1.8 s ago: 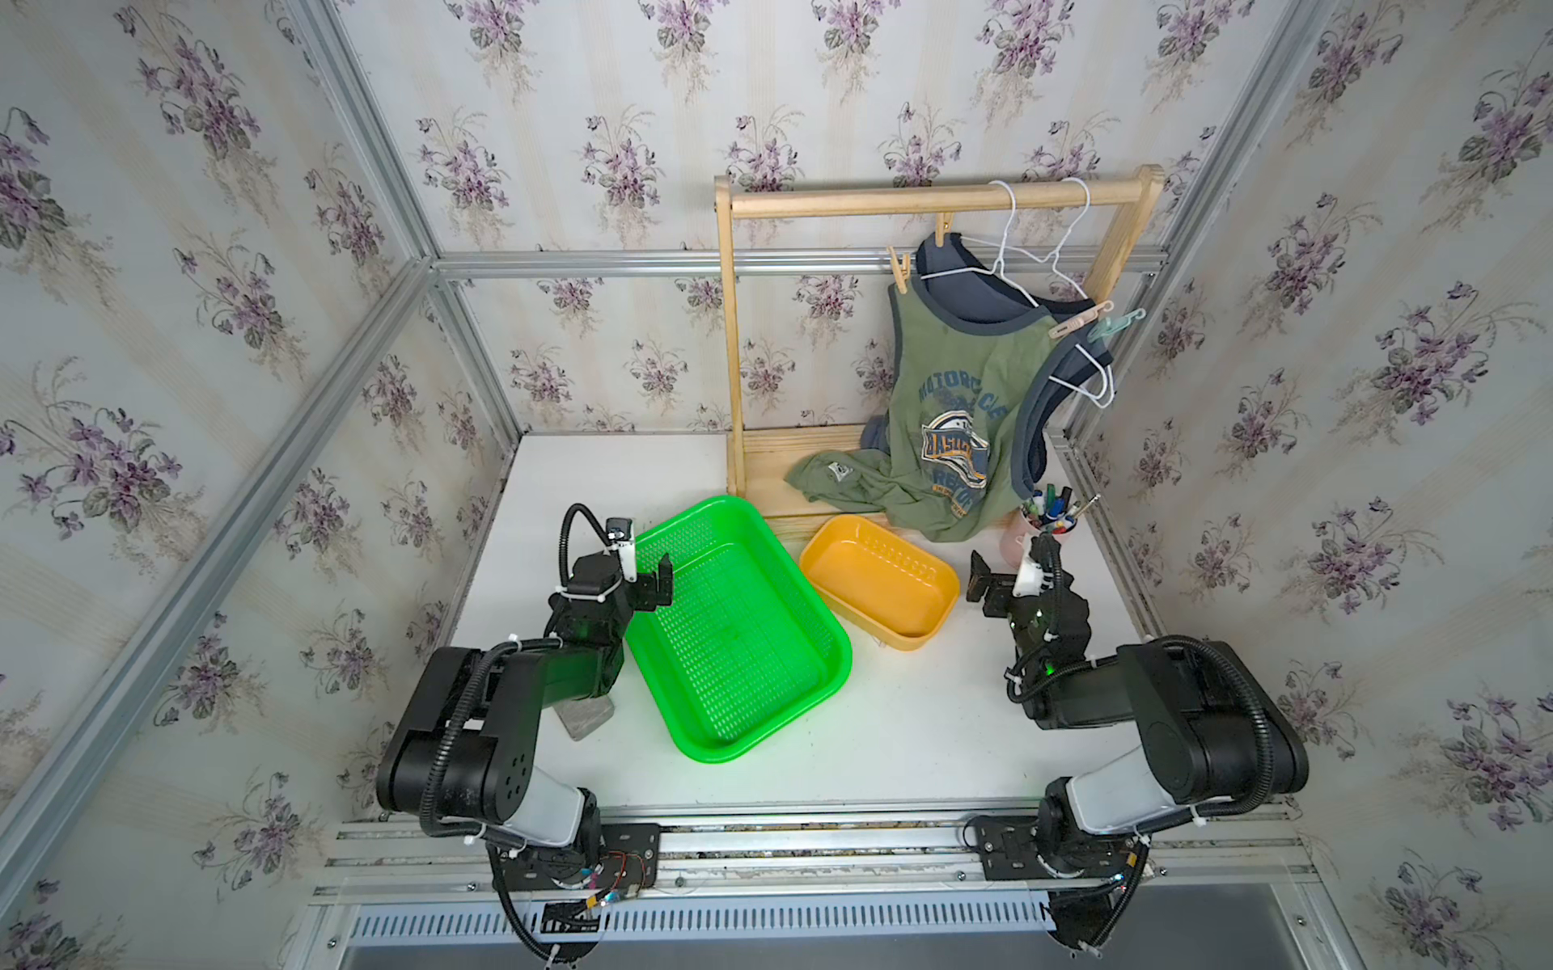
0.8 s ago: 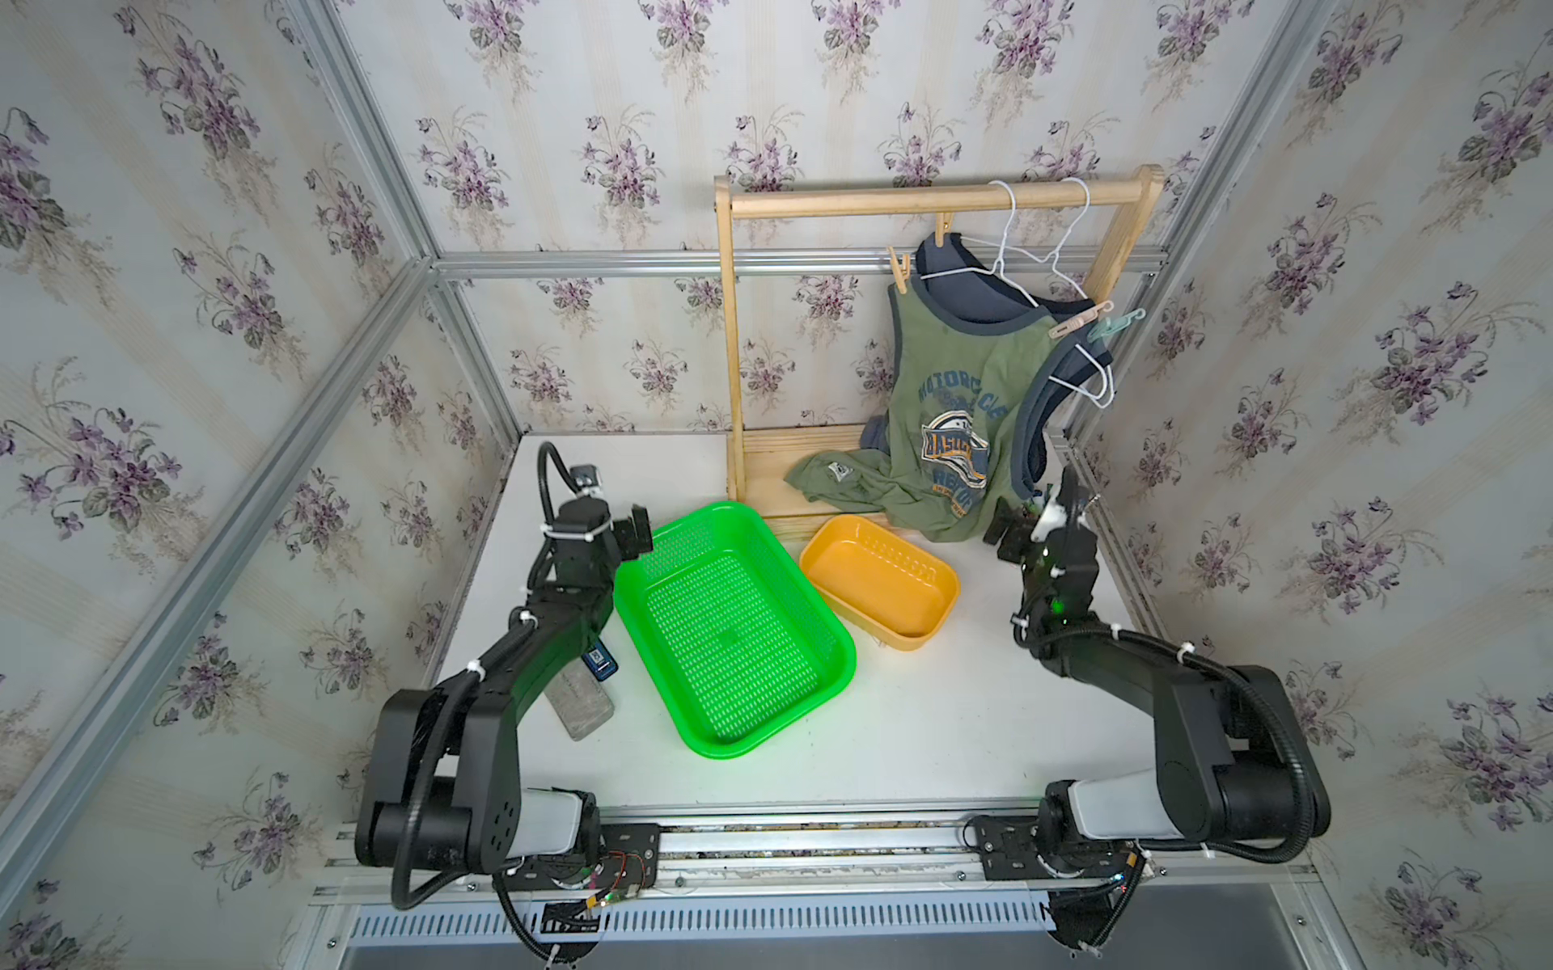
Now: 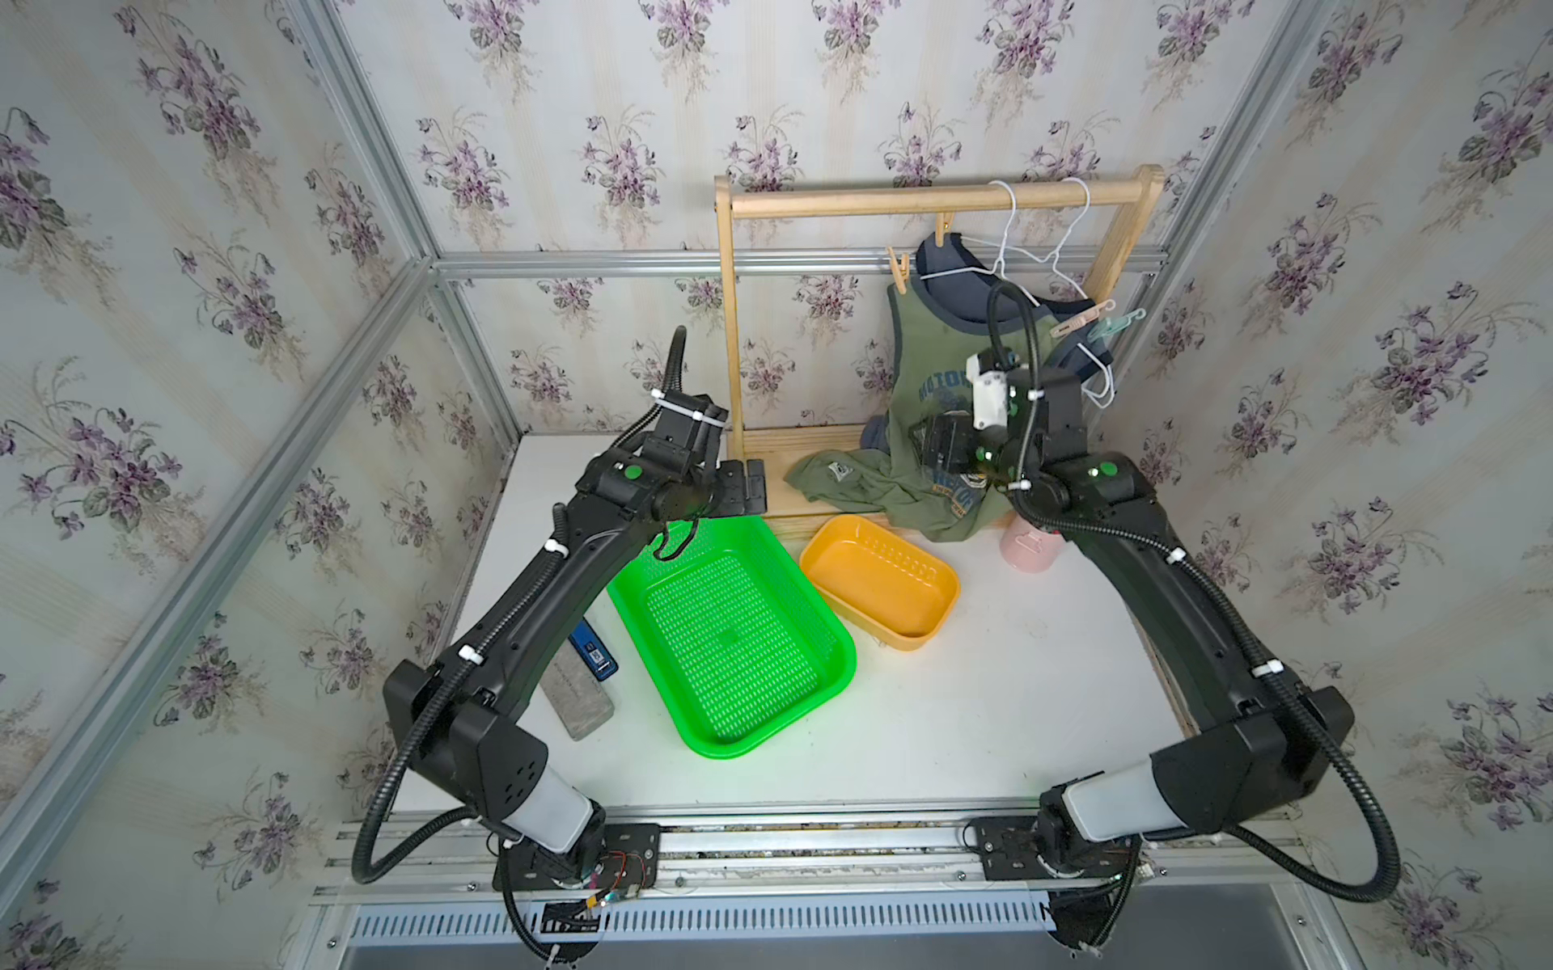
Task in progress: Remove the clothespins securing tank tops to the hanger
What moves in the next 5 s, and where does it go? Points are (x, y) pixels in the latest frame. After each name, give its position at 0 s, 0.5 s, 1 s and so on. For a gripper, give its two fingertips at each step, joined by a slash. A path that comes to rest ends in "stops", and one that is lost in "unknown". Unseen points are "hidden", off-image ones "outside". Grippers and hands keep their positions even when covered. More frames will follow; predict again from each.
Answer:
left gripper: (757, 461)/(760, 497) (816, 483)/(815, 519) (830, 495)/(827, 531) (838, 489)/(836, 527) (841, 491)/(838, 529) (842, 495)/(840, 533) (842, 496)/(840, 535) (845, 496)/(842, 534) stops
right gripper: (927, 422)/(925, 458) (964, 299)/(959, 338) (1002, 257)/(997, 293) (1030, 235)/(1028, 285) (1050, 270)/(1046, 315) (1068, 320)/(1060, 354) (1064, 324)/(1060, 356) (1067, 321)/(1062, 353) (1057, 325)/(1055, 351) (1044, 332)/(1047, 348) (1037, 329)/(1040, 341)

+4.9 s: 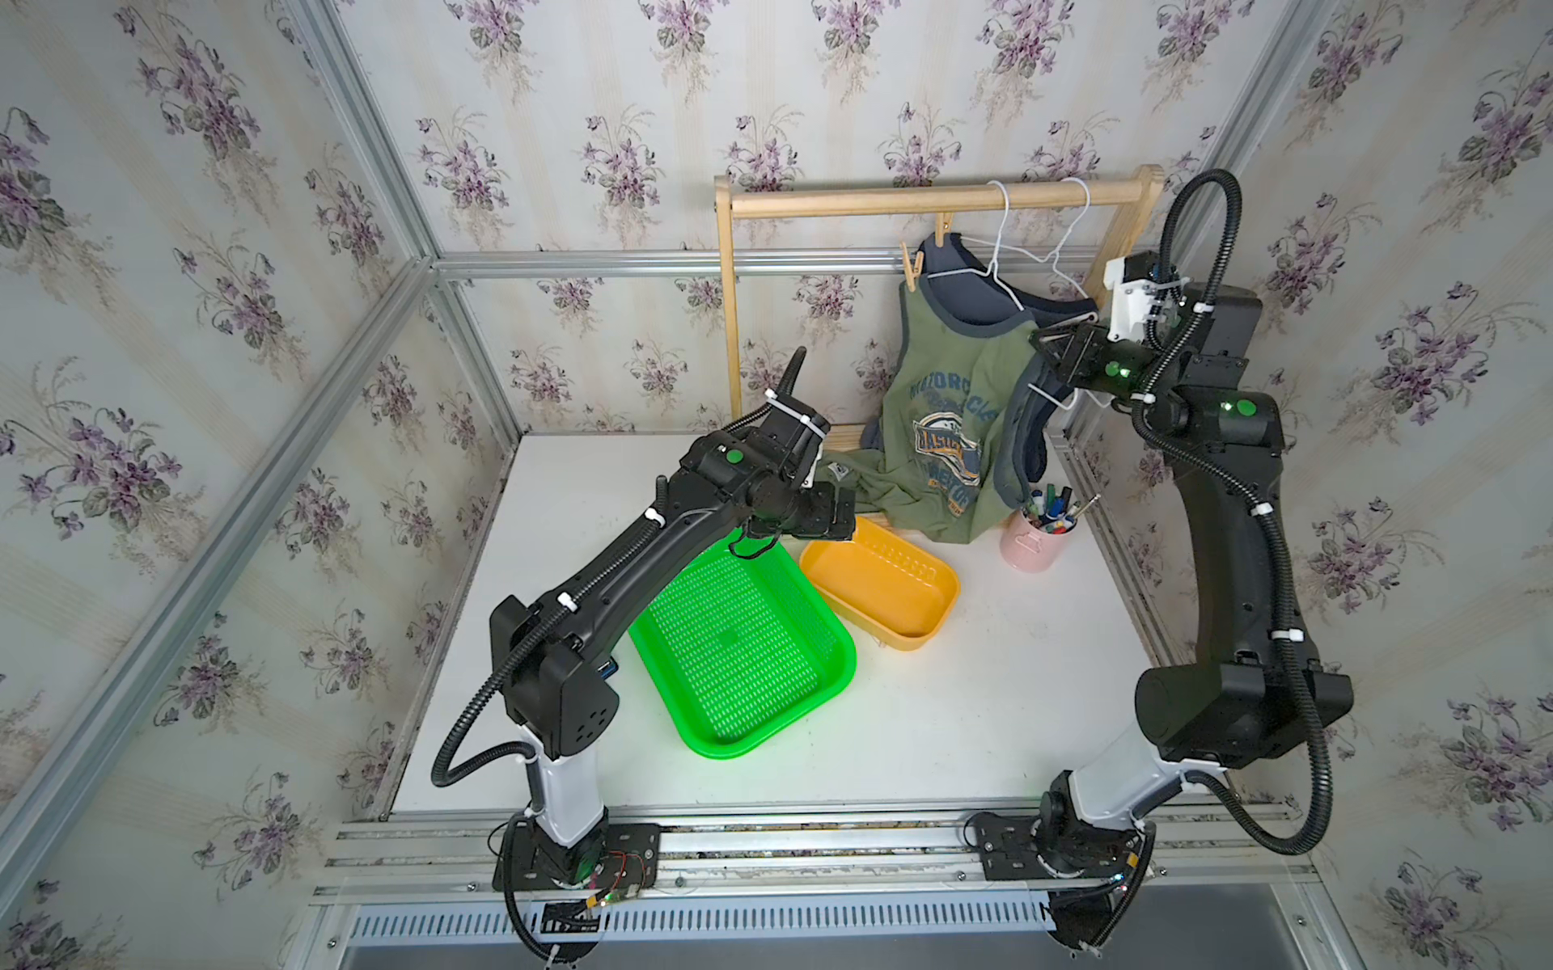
pink clothespin: (1063, 327) (1068, 310) (1051, 332) (1014, 352) hidden (888, 584) stops
left gripper: (849, 490)/(847, 529) (852, 473)/(849, 514) (849, 473)/(847, 514) (832, 456)/(832, 497) (779, 463)/(786, 504) (777, 479)/(784, 519) (788, 473)/(793, 512) (795, 466)/(800, 505) (794, 469)/(799, 507) (796, 465)/(802, 504) (811, 436)/(817, 476)
right gripper: (1038, 332)/(1041, 344) (1031, 315)/(1034, 327) (1019, 339)/(1022, 352) (983, 359)/(985, 371) (883, 567)/(886, 580) (873, 555)/(874, 584) (925, 413)/(924, 453) (971, 308)/(969, 353) (984, 310)/(982, 349) (996, 313)/(994, 348) (1001, 328)/(1001, 351)

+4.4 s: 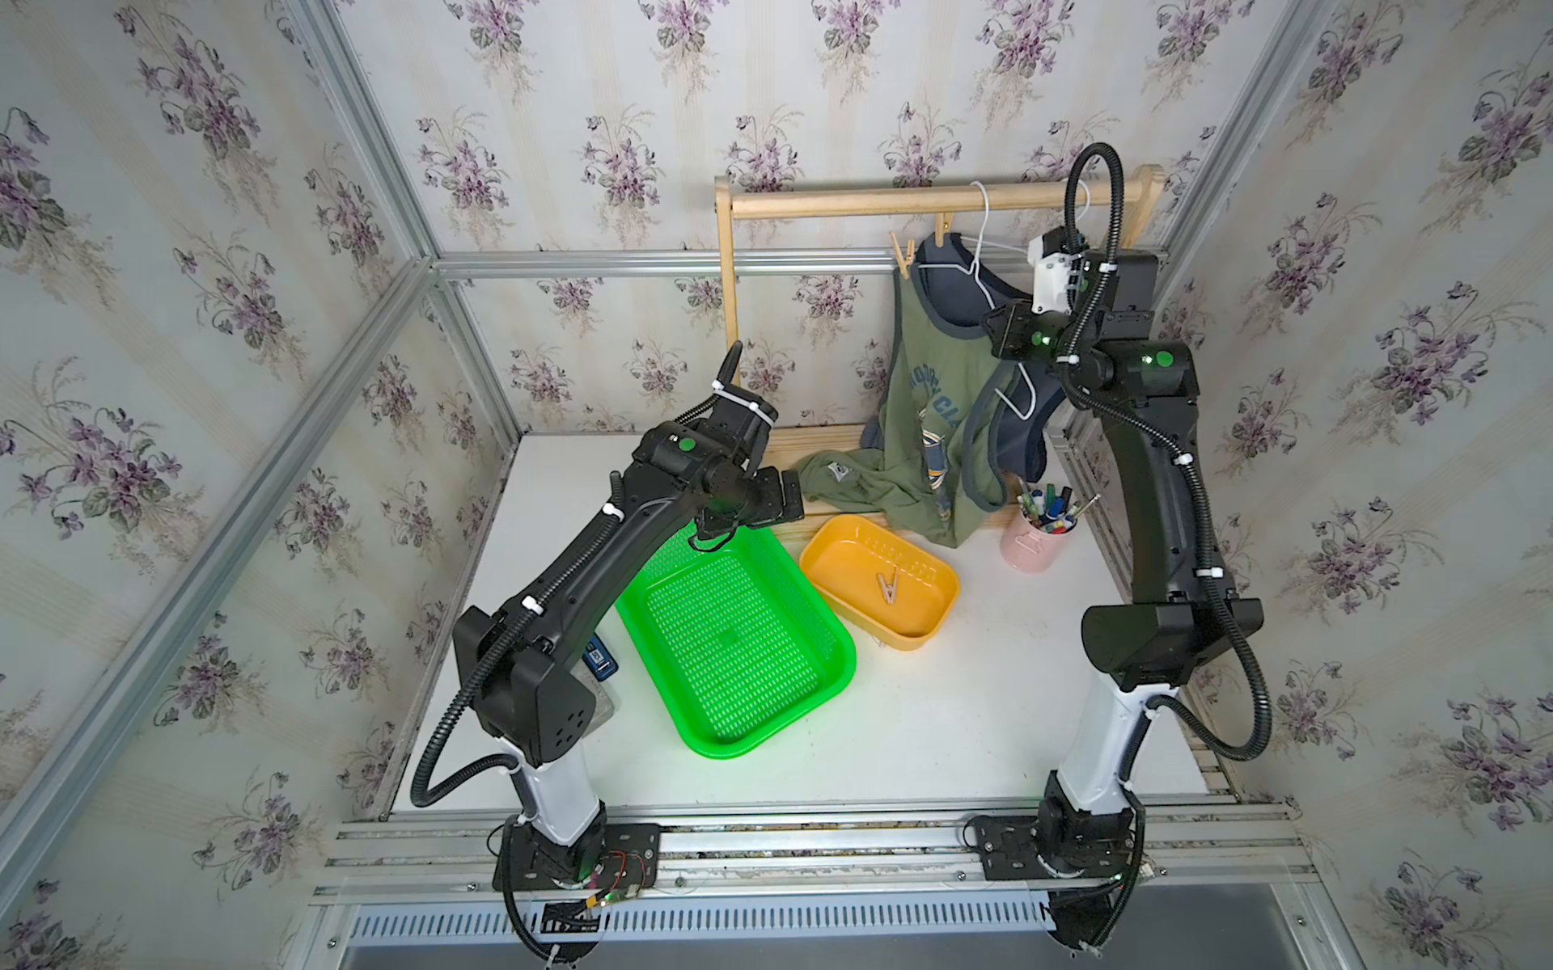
green printed tank top: (937, 434) (937, 438) (937, 441) (925, 502) (912, 526) (908, 531) (911, 536) stops
white wire hanger: (975, 308) (981, 316) (988, 325) (963, 461) (925, 517) (912, 541) (916, 550) (914, 559) (913, 566) stops
orange clothespin: (905, 255) (909, 257) (912, 259) (893, 395) (849, 475) (830, 502) (836, 508) (835, 512) stops
left gripper: (793, 470)/(798, 509) (808, 441)/(814, 481) (823, 412)/(830, 453) (849, 393)/(869, 434) (861, 429)/(869, 468) (857, 451)/(849, 495) (849, 466)/(839, 504) (844, 475)/(832, 507) (844, 474)/(831, 509) (843, 470)/(820, 509) (849, 488)/(809, 530)
right gripper: (995, 310)/(993, 347) (1000, 325)/(1000, 350) (1005, 339)/(1007, 354) (980, 463)/(983, 475) (944, 521)/(946, 533) (929, 548)/(932, 560) (934, 557)/(937, 569) (933, 566)/(936, 578) (930, 572)/(932, 584) stops

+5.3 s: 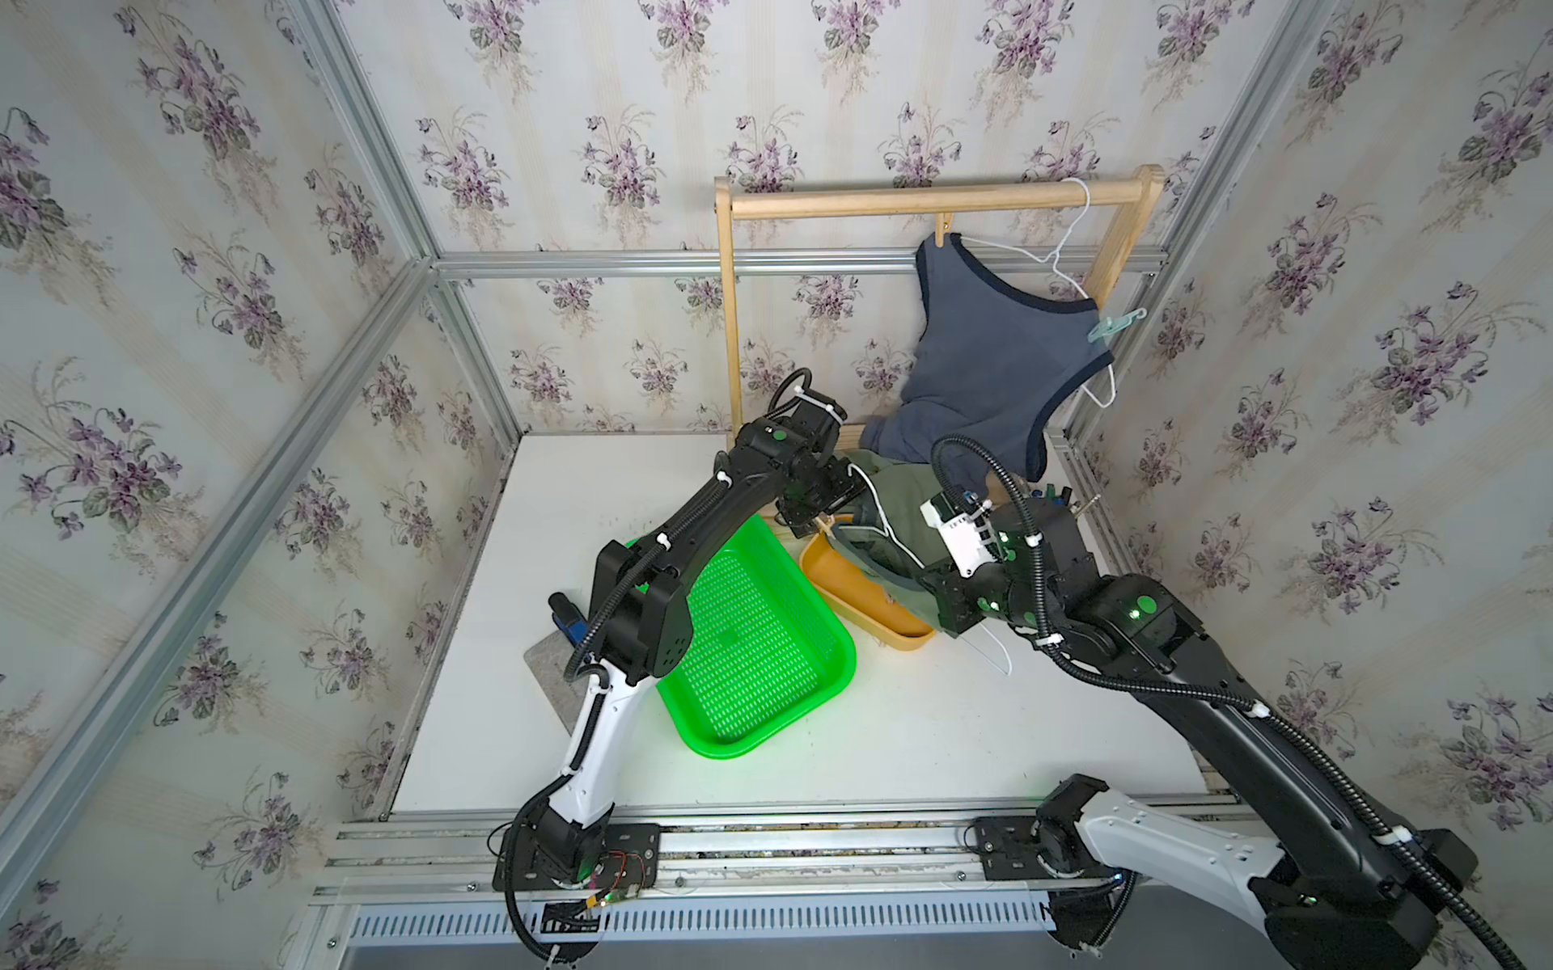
green printed tank top: (903, 543) (898, 541) (893, 543) (890, 546) (899, 538) (908, 531) (925, 492) (924, 441) (865, 415) (803, 433) (738, 490)
white wire hanger: (903, 565) (900, 563) (898, 565) (895, 575) (906, 555) (917, 536) (954, 453) (958, 364) (901, 307) (840, 298) (777, 330)
orange clothespin: (825, 526) (820, 524) (818, 526) (818, 531) (820, 532) (823, 534) (861, 584) stops
left gripper: (857, 490)/(813, 533) (837, 504)/(808, 533) (827, 514)/(813, 529) (825, 517)/(811, 529) (827, 518)/(813, 530) (830, 519)/(815, 531) (874, 553)/(830, 584) (861, 478)/(810, 531) (767, 451)/(719, 508) (705, 449)/(660, 509) (670, 468)/(629, 531)
right gripper: (920, 572)/(922, 584) (915, 572)/(917, 584) (912, 580)/(915, 592) (910, 587)/(912, 599) (923, 565)/(926, 577) (937, 543)/(939, 555) (961, 461)/(963, 473) (968, 385)/(971, 398) (927, 339)/(929, 351) (875, 336)/(878, 348) (815, 371)/(818, 384)

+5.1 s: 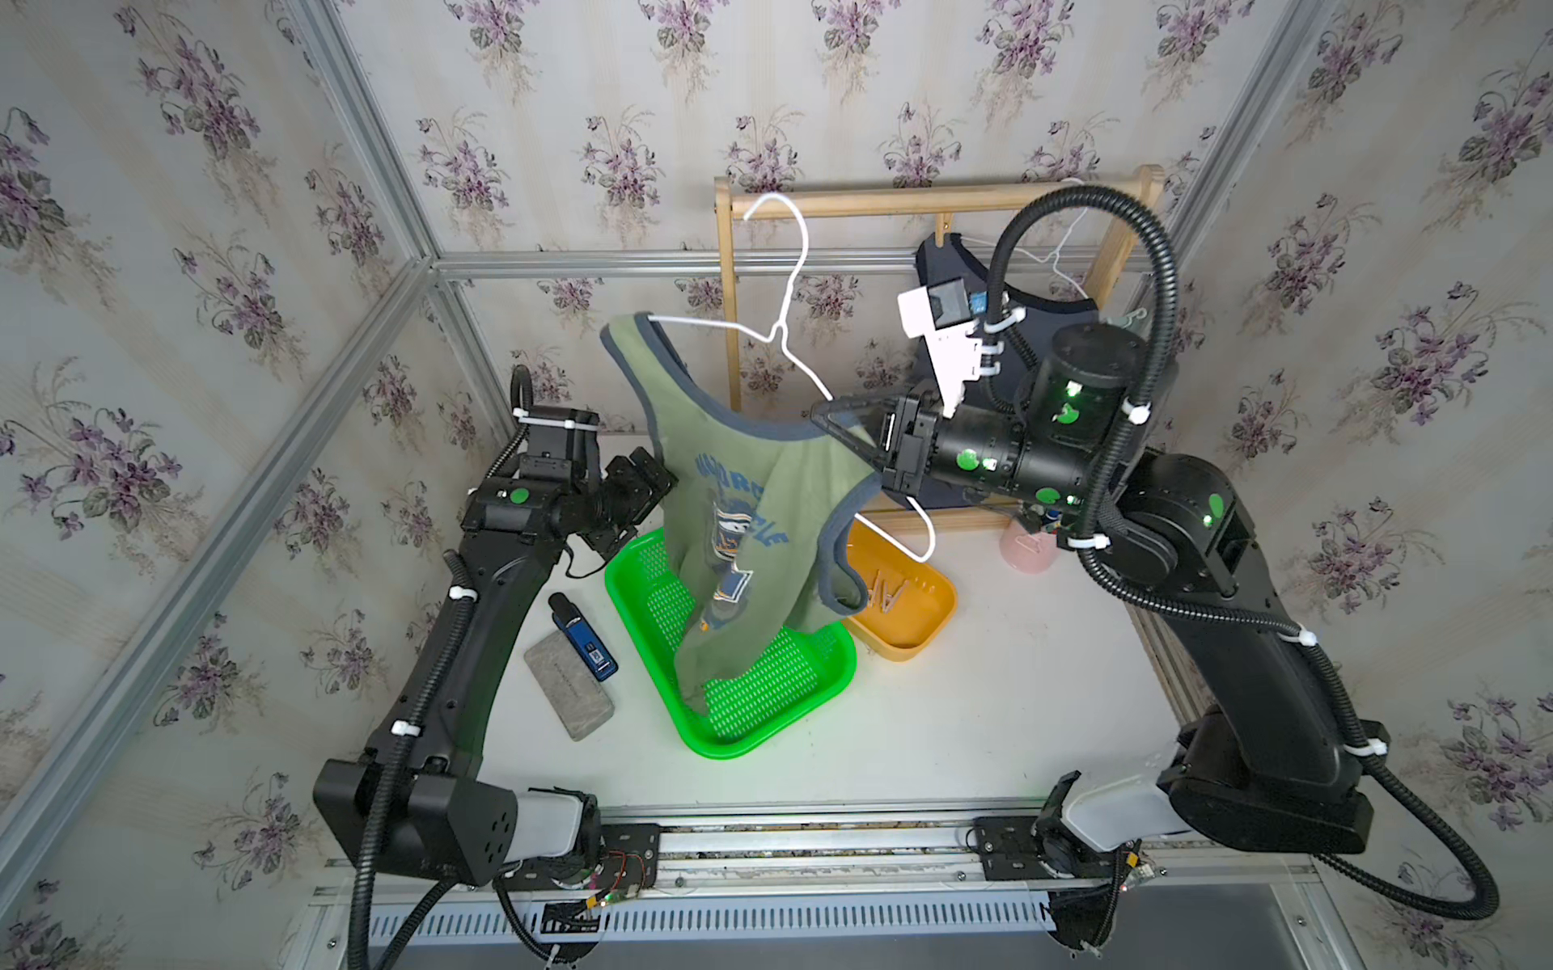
green printed tank top: (747, 524) (760, 609) (756, 617) (759, 621) (766, 621) (769, 621) (769, 619) (761, 622) stops
white wire hanger: (781, 381) (789, 524) (775, 543) (782, 548) (797, 546) (810, 524) (791, 499) (761, 512) (748, 519) (736, 535) (738, 536)
left gripper: (670, 473)/(631, 531) (660, 463)/(616, 531) (669, 486)/(637, 536) (675, 501)/(657, 530) (678, 507)/(668, 525) (678, 533)/(668, 552) (681, 533)/(642, 591) (666, 471)/(620, 541) (685, 453)/(652, 516) (675, 472)/(662, 494) (661, 473)/(653, 485)
right gripper: (811, 407)/(813, 420) (806, 531)/(808, 541) (793, 543)/(796, 553) (806, 547)/(809, 556) (822, 547)/(825, 557) (834, 530)/(837, 540) (810, 504)/(812, 514) (780, 515)/(782, 525) (765, 519)/(767, 529) (751, 542)/(753, 551) (748, 543)/(750, 553)

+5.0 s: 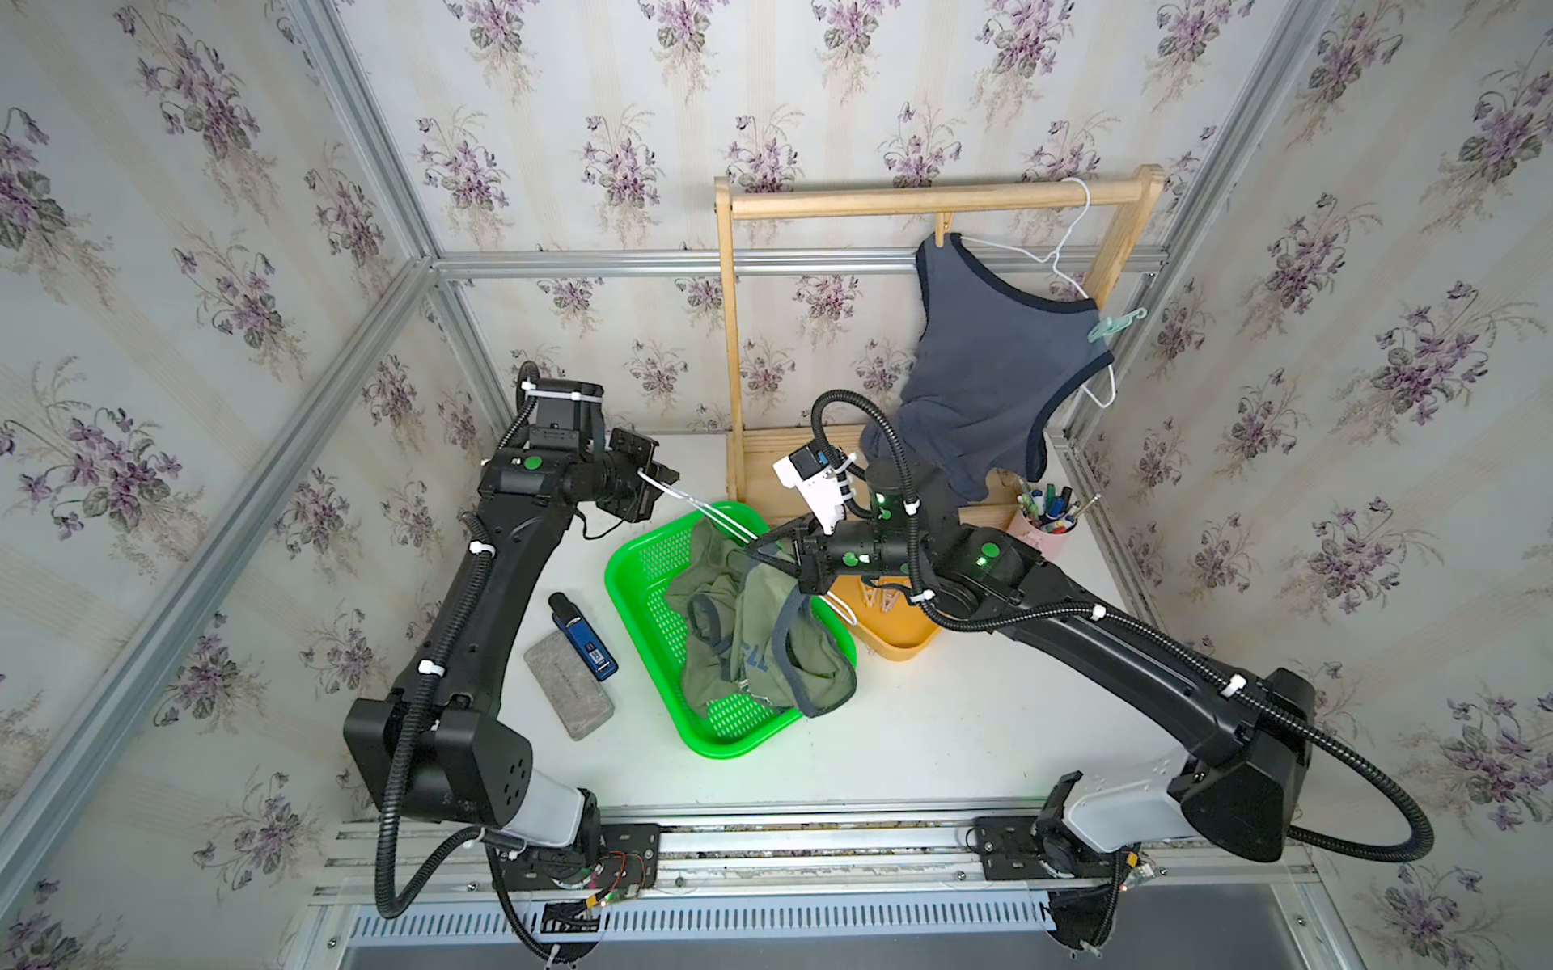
white wire hanger: (738, 536) (710, 519) (664, 513) (633, 516) (628, 532) (667, 575) (708, 584) (711, 582) (783, 501) (855, 420) (898, 313)
left gripper: (660, 473)/(653, 485) (626, 462)/(621, 474) (576, 468)/(571, 482) (540, 478)/(535, 493) (533, 490)/(527, 506) (587, 521)/(580, 533) (636, 512)/(628, 526) (645, 500)/(636, 524) (634, 484)/(619, 532) (623, 468)/(603, 540) (620, 465)/(600, 543)
right gripper: (747, 543)/(750, 553) (758, 554)/(760, 564) (774, 582)/(776, 591) (773, 608)/(777, 618) (768, 589)/(787, 612) (767, 570)/(801, 604) (733, 611)/(772, 638) (755, 626)/(764, 635) (814, 556)/(821, 567) (873, 486)/(877, 498) (901, 392)/(904, 404)

